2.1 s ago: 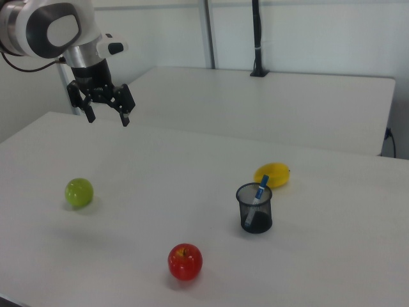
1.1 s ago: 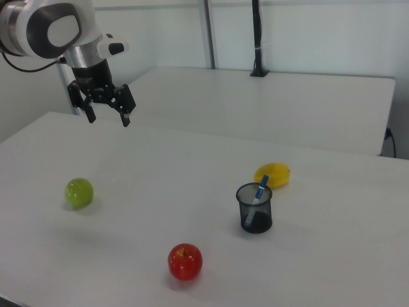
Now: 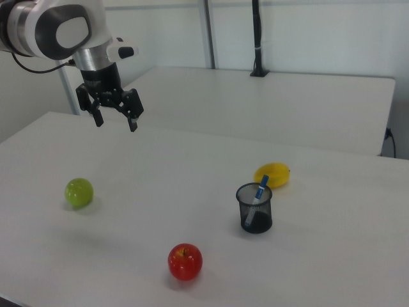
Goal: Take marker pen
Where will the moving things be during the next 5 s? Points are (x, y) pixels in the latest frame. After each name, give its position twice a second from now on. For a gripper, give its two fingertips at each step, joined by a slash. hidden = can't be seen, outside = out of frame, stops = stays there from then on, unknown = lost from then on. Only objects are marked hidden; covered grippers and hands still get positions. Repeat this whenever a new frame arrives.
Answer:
blue and white marker pen: (256, 201) (256, 201) (256, 201) (256, 201) (256, 201) (256, 201) (257, 201) (253, 185) (249, 163) (244, 142) (202, 145)
gripper: (134, 130)/(103, 125) (153, 121)/(123, 115) (202, 125)/(173, 117) (250, 145)/(224, 136) (268, 163)/(248, 155) (278, 178)/(260, 170) (276, 183)/(264, 178) (271, 181)/(267, 179) (274, 153)/(269, 151) (257, 115)/(252, 114) (202, 108)/(198, 106)

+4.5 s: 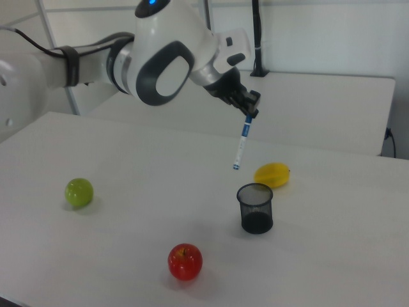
blue and white marker pen: (243, 140) (198, 146) (153, 152) (120, 160) (107, 171) (110, 181) (110, 186) stops
gripper: (255, 114)/(250, 112) (198, 109)/(193, 107) (150, 118)/(145, 117) (132, 143)/(128, 142) (117, 153)/(113, 152) (121, 163)/(117, 162) (128, 164)/(114, 161) (135, 149)/(112, 144) (125, 131)/(99, 125) (105, 126)/(78, 118) (115, 123)/(87, 115)

